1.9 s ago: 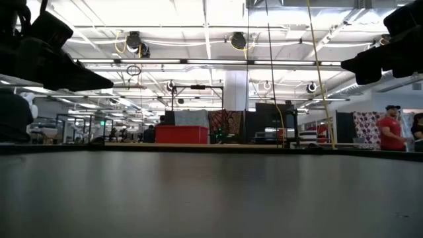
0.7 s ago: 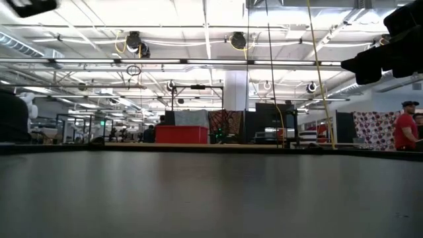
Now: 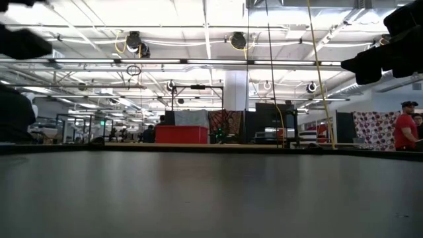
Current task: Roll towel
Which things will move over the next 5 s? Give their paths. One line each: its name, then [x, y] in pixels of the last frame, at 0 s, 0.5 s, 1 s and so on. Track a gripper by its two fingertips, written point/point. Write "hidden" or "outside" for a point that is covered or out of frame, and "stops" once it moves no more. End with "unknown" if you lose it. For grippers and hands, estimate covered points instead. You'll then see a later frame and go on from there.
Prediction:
green towel: hidden [3, 159] [61, 69] [164, 76] [137, 86] [199, 72] [231, 70] [243, 77] [249, 82] [250, 86] [304, 107]
left gripper: outside outside outside [147, 29]/[144, 25] outside outside outside [249, 2]/[246, 1] [245, 7]/[242, 6] [238, 15]/[236, 13] [217, 10]/[219, 45]
right gripper: [341, 63]/[342, 65] [341, 63]/[342, 65] [341, 63]/[342, 65] [341, 63]/[342, 65] [355, 17]/[340, 39] [343, 7]/[325, 33] [319, 13]/[308, 35] [288, 29]/[290, 42] [297, 48]/[300, 53] [332, 71]/[328, 67] [411, 44]/[406, 44]

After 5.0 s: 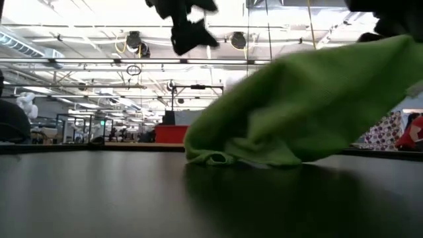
green towel: [304, 107] [309, 135] [308, 137] [308, 136] [308, 136] [309, 136] [308, 134] [278, 109] [264, 132] [270, 134] [278, 141]
left gripper: [217, 10]/[219, 45] [243, 103]/[237, 116] [231, 131]/[215, 138] [228, 137]/[215, 141] [224, 142]/[215, 145] [225, 144]/[220, 145] [232, 127]/[228, 128] [216, 64]/[213, 63] [182, 103]/[181, 100] [196, 114]/[196, 111] [186, 144]/[189, 139]
right gripper: [411, 44]/[406, 44] [420, 65]/[415, 63] [412, 75]/[406, 72] [406, 74]/[400, 71] [400, 73]/[394, 69] [393, 72]/[387, 69] [392, 73]/[386, 70] [365, 79]/[361, 75] [356, 79]/[352, 76] [372, 83]/[368, 79] [388, 106]/[383, 103]

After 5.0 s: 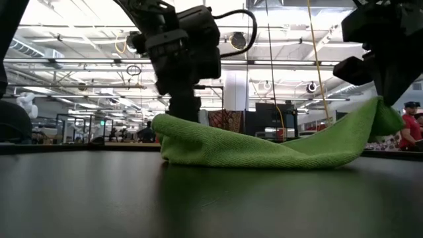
green towel: [278, 141] [275, 142] [273, 143] [273, 144] [272, 145] [270, 146] [264, 132] [259, 127] [265, 128] stops
left gripper: [186, 144]/[189, 139] [183, 144]/[186, 140] [180, 142]/[184, 139] [186, 134]/[190, 131] [204, 124]/[207, 121] [237, 112]/[239, 110] [289, 85]/[286, 102] [311, 46]/[309, 69] [312, 65]/[312, 84] [304, 96]/[299, 103] [291, 112]/[287, 118]
right gripper: [388, 106]/[383, 103] [387, 111]/[383, 108] [386, 114]/[382, 110] [385, 116]/[380, 113] [383, 123]/[377, 120] [373, 126]/[368, 121] [334, 71]/[331, 67] [325, 58]/[322, 54] [331, 56]/[326, 52] [330, 51]/[326, 47] [329, 50]/[325, 46]

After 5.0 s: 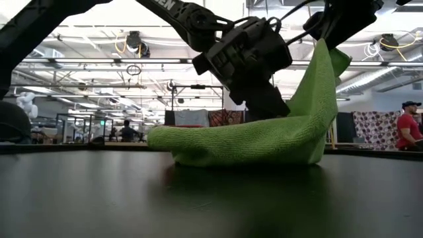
green towel: [267, 128] [270, 124] [282, 122] [293, 120] [295, 122] [292, 120] [288, 113] [271, 81] [250, 52] [243, 59] [248, 77]
left gripper: [291, 112]/[287, 118] [270, 141]/[268, 138] [217, 136]/[224, 131] [188, 128]/[201, 125] [197, 127]/[213, 129] [196, 126]/[202, 124] [194, 99]/[198, 96] [189, 53]/[193, 49] [176, 15]/[180, 12] [158, 15]/[162, 12] [147, 20]/[152, 16]
right gripper: [329, 50]/[325, 46] [332, 46]/[329, 42] [349, 52]/[346, 48] [363, 55]/[360, 50] [364, 55]/[360, 50] [365, 55]/[361, 51] [373, 58]/[368, 54] [353, 38]/[348, 34] [330, 13]/[326, 10] [339, 10]/[335, 7] [357, 14]/[352, 11]

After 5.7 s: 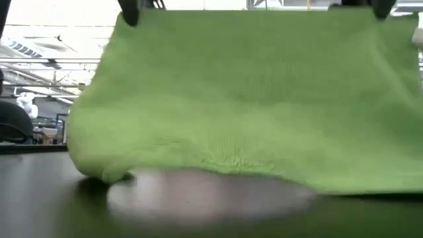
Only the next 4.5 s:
green towel: [256, 102] [267, 118] [266, 99] [266, 81] [266, 111] [263, 131] [264, 125] [268, 129] [271, 151] [286, 161]
left gripper: [132, 26]/[137, 22] [164, 71]/[167, 67] [162, 53]/[165, 49] [160, 34]/[164, 31] [163, 82]/[166, 78] [168, 104]/[171, 100] [175, 86]/[178, 82] [180, 76]/[184, 72] [178, 78]/[186, 75] [214, 97]/[216, 94]
right gripper: [381, 19]/[375, 16] [356, 75]/[352, 71] outside outside [332, 91]/[329, 87] [342, 97]/[338, 93] [356, 98]/[353, 94] [378, 96]/[372, 94] [419, 101]/[404, 106] [386, 102]/[364, 108]

